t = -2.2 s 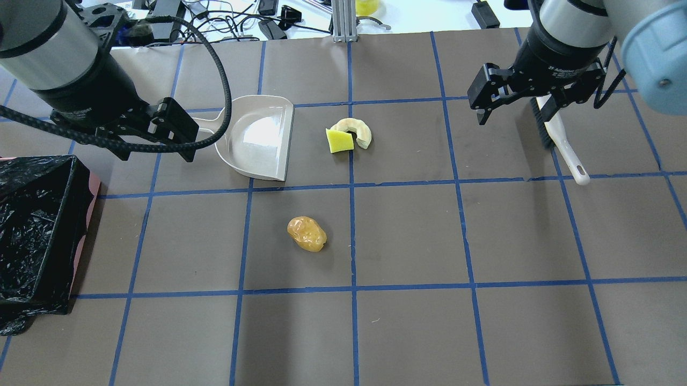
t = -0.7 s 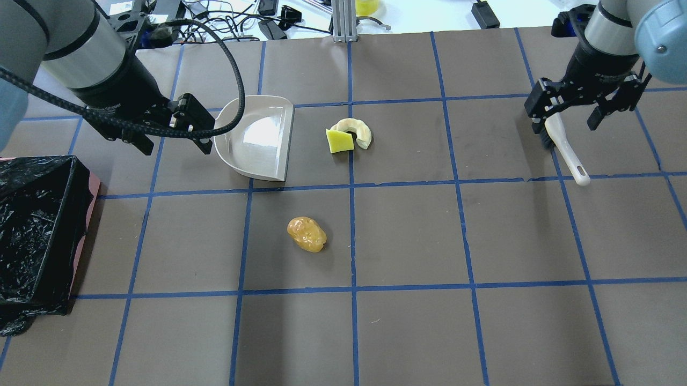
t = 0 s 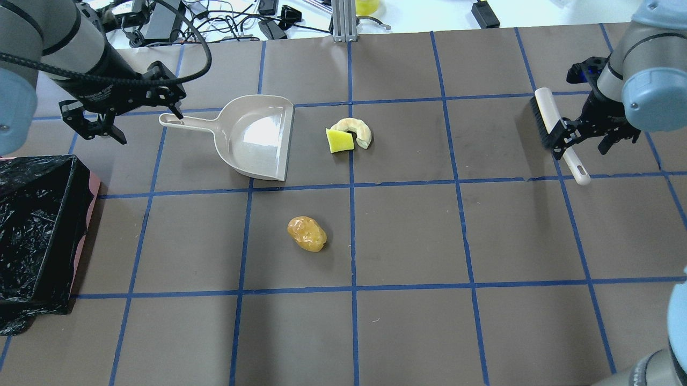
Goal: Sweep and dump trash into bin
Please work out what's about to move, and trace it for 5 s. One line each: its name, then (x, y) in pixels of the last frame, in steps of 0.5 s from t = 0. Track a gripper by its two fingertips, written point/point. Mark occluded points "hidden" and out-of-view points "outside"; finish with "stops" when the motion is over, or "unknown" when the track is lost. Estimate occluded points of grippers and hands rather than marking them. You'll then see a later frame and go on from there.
white hand brush: (558, 132) (558, 132) (558, 132) (558, 132) (544, 131) (511, 130) (478, 129) (442, 136) (407, 150) (381, 150) (371, 149)
robot's left gripper: (127, 139)/(178, 116) (116, 102)/(152, 65) (153, 97)/(173, 61) (175, 113)/(191, 82) (180, 129)/(196, 100) (178, 125)/(194, 96) (182, 131)/(197, 104) (188, 133)/(198, 113) (194, 129)/(199, 119) (196, 128)/(200, 119) (190, 131)/(195, 122)
robot's right gripper: (557, 157)/(599, 152) (553, 170)/(591, 165) (559, 172)/(592, 169) (565, 173)/(585, 172) (569, 172)/(581, 171) (558, 162)/(571, 161) (498, 160)/(511, 158) (442, 178)/(455, 178) (408, 195)/(420, 195) (377, 194)/(388, 194) (372, 193)/(384, 193)

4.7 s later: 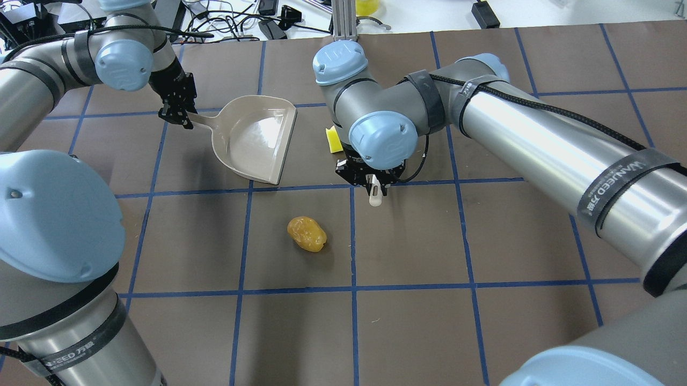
white hand brush: (371, 149) (371, 148) (371, 148) (371, 149) (368, 150) (362, 152) (340, 155) (305, 152) (279, 151) (278, 144) (299, 133)
yellow sponge piece: (339, 140) (339, 140) (339, 140) (339, 140) (339, 140) (339, 140) hidden hidden hidden hidden (266, 148)
robot's right gripper: (373, 194)/(385, 193) (372, 193)/(384, 192) (372, 192)/(384, 192) (373, 193)/(385, 192) (370, 195)/(382, 196) (362, 197)/(373, 198) (337, 200)/(348, 201) (301, 194)/(313, 195) (271, 196)/(282, 197) (271, 190)/(284, 191) (300, 181)/(312, 180)

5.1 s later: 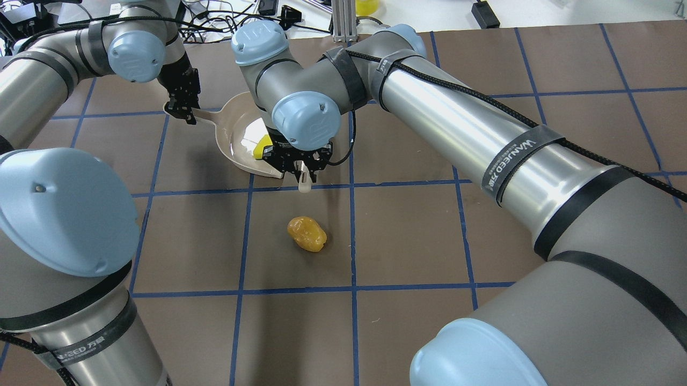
beige dustpan: (247, 132) (247, 132) (247, 132) (247, 132) (246, 131) (245, 132) (244, 138) (236, 155) (228, 175) (223, 189) (223, 199)
white hand brush: (303, 132) (297, 139) (271, 150) (266, 148) (305, 136) (359, 131) (401, 151) (416, 159) stops
yellow sponge piece: (266, 148) (266, 148) hidden hidden hidden (243, 149) (241, 155) (232, 170) (223, 190) (218, 204) (219, 215)
pale curved peel: hidden hidden hidden hidden hidden (257, 122) (257, 128) (250, 143) (241, 164) (236, 177) (237, 187)
robot's left gripper: (194, 125)/(198, 116) (194, 125)/(198, 116) (194, 125)/(198, 116) (194, 125)/(198, 116) (194, 125)/(198, 115) (188, 123)/(193, 113) (187, 127)/(192, 118) (179, 144)/(185, 135) (172, 167)/(179, 157) (164, 176)/(171, 166) (165, 191)/(171, 180)
robot's right gripper: (302, 181)/(313, 180) (299, 184)/(310, 183) (266, 193)/(277, 194) (252, 194)/(264, 195) (296, 174)/(308, 174) (364, 188)/(377, 187) (409, 208)/(422, 208) stops

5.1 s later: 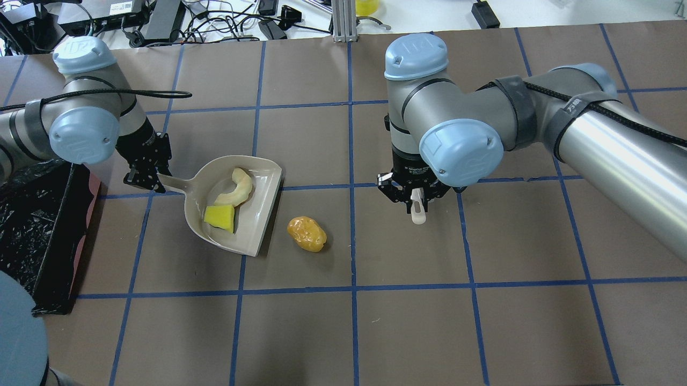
white hand brush: (414, 158) (413, 157) (412, 157) (411, 157) (410, 158) (402, 165) (391, 182) (370, 225) (343, 263) (312, 273) (280, 255)
orange-brown potato: (307, 234) (307, 234) (307, 234) (307, 234) (307, 234) (307, 234) (307, 234) (307, 234) (307, 233) (297, 220) (274, 191)
robot's left gripper: (163, 193)/(169, 182) (155, 203)/(161, 192) (155, 207)/(162, 196) stops
robot's right gripper: (410, 211)/(423, 209) (409, 209)/(422, 208) (408, 209)/(421, 208) (406, 209)/(419, 208) (406, 209)/(419, 208) (403, 210)/(415, 209) (383, 231)/(396, 231) (356, 269)/(369, 272) (322, 316)/(335, 320) (294, 325)/(306, 329) (265, 307)/(276, 311)

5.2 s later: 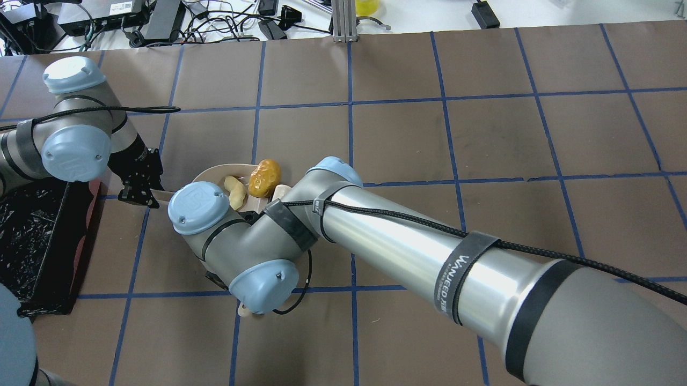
white hand brush: (265, 247) (254, 241) (252, 240) (260, 240) (274, 231) (284, 208) (294, 185) (272, 201) (253, 209) (254, 206) (297, 184)
orange-brown potato: (264, 178) (278, 171) (277, 168) (276, 170) (275, 173) hidden hidden hidden hidden hidden hidden
robot's right gripper: (249, 298)/(260, 301) (237, 290)/(248, 293) (235, 289)/(247, 292) (245, 298)/(257, 300) (281, 287)/(294, 286) (322, 235)/(334, 234) (303, 229)/(314, 228) (279, 247)/(290, 247) (255, 258)/(266, 259) (252, 255)/(263, 256) (290, 232)/(302, 232)

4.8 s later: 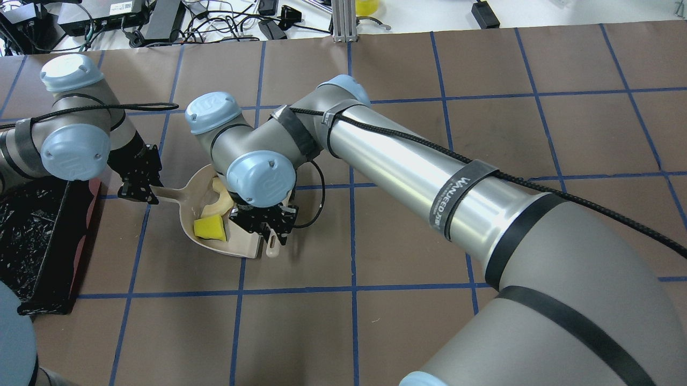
beige dustpan: (218, 207) (222, 200) (227, 180) (215, 149) (189, 110) (139, 100) (80, 134) (31, 166) (5, 188) (0, 207) (0, 220)
white hand brush: (268, 196) (347, 163) (452, 148) (527, 130) (552, 128) (558, 135) (558, 139) (553, 136) (550, 127) (555, 128) (561, 138)
yellow sponge piece: (209, 227) (215, 220) (223, 204) (216, 177) (191, 142) (140, 131) (79, 164) (23, 192) hidden hidden hidden
pale curved peel: (219, 198) (225, 192) (231, 173) (219, 147) (194, 112) (145, 101) (89, 132) (35, 159) hidden hidden hidden
orange-brown potato: hidden (249, 166) (252, 147) (236, 115) (209, 76) (164, 62) (113, 97) (59, 128) (17, 153) (0, 166) hidden
robot's left gripper: (157, 205)/(162, 193) (162, 200)/(166, 188) (169, 188)/(173, 176) (160, 167)/(162, 155) (133, 132)/(135, 120) (81, 124)/(86, 111) (24, 145)/(32, 132) outside outside outside outside
robot's right gripper: (272, 243)/(283, 243) (344, 213)/(357, 213) (460, 197)/(473, 196) (537, 178)/(550, 176) (567, 174)/(579, 172) (571, 181)/(583, 179) (571, 185)/(583, 183) (567, 183)/(588, 180) (564, 162)/(606, 156) (571, 149)/(616, 142) (571, 149)/(616, 142)

